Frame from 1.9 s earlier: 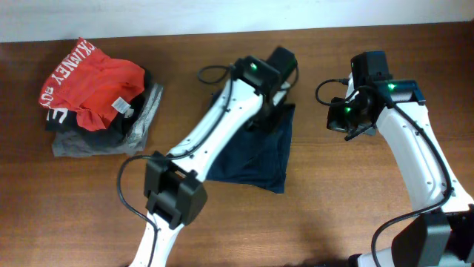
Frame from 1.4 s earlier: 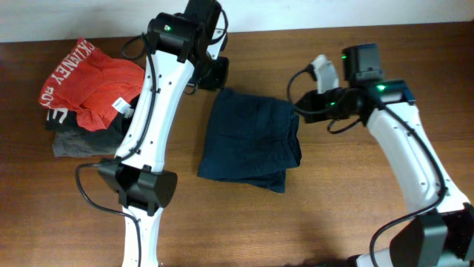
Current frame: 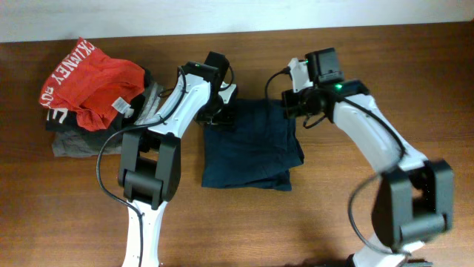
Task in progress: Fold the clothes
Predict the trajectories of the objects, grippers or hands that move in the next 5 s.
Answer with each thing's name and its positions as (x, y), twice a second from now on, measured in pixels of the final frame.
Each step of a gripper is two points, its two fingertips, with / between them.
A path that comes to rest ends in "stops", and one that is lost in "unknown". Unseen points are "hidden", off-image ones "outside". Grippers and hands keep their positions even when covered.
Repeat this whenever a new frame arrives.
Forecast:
dark navy folded garment: (251, 145) (251, 145) (251, 145) (250, 140) (247, 130) (246, 124) stops
robot's left gripper: (223, 127)/(233, 128) (215, 101)/(239, 102) (218, 127)/(218, 127) (219, 141)/(219, 141) (224, 101)/(224, 101) (179, 70)/(204, 75) (166, 119)/(193, 113) (205, 144)/(225, 131) (219, 150)/(242, 136) (155, 131)/(182, 111) (206, 161)/(224, 137)
robot's right gripper: (284, 103)/(284, 103) (291, 127)/(291, 127) (312, 137)/(312, 137) (296, 96)/(296, 96) (284, 105)/(285, 105) (291, 120)/(291, 120) (267, 129)/(267, 129) (276, 137)/(276, 137) stops

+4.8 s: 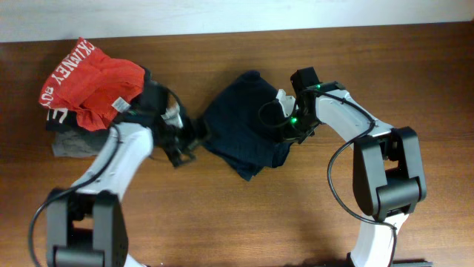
dark navy folded garment: (247, 124) (247, 124) (251, 120) (254, 119) (200, 93) (132, 60) (101, 66) (96, 74) (95, 75) (94, 78) (93, 80)
robot's left gripper: (194, 155)/(217, 134) (219, 161)/(235, 135) (239, 147)/(249, 124) (241, 139)/(242, 138) (228, 83)/(228, 83) (136, 17)/(136, 17) (89, 82)/(89, 81) (52, 119)/(69, 95) (43, 62)/(43, 62) (75, 110)/(75, 110) (31, 91)/(59, 80)
robot's right gripper: (277, 140)/(277, 140) (277, 140)/(277, 140) (277, 140)/(277, 140) (283, 144)/(283, 144) (314, 92)/(314, 92) (313, 96)/(313, 96) (314, 98)/(314, 98) (314, 102)/(314, 102) (313, 102)/(314, 102) (302, 113)/(302, 113) (282, 114)/(283, 114)

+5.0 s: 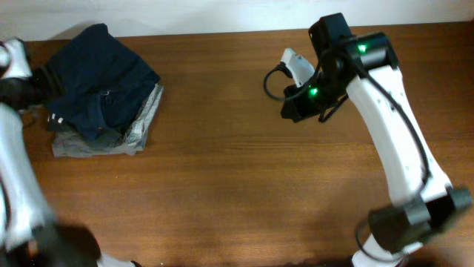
robot's left gripper: (31, 91)/(59, 80) (55, 125)/(106, 119) (62, 130)/(111, 123) (62, 130)/(111, 123) (63, 131)/(112, 124) (63, 131)/(112, 124) (63, 131)/(112, 124) (63, 131)/(113, 124) (107, 94)/(157, 104) (121, 149)/(166, 156) (125, 169)/(166, 171)
robot's right gripper: (282, 114)/(283, 114) (310, 133)/(352, 101) (343, 148)/(396, 115) (349, 137)/(404, 107) (318, 146)/(359, 127) (307, 177)/(342, 159) stops

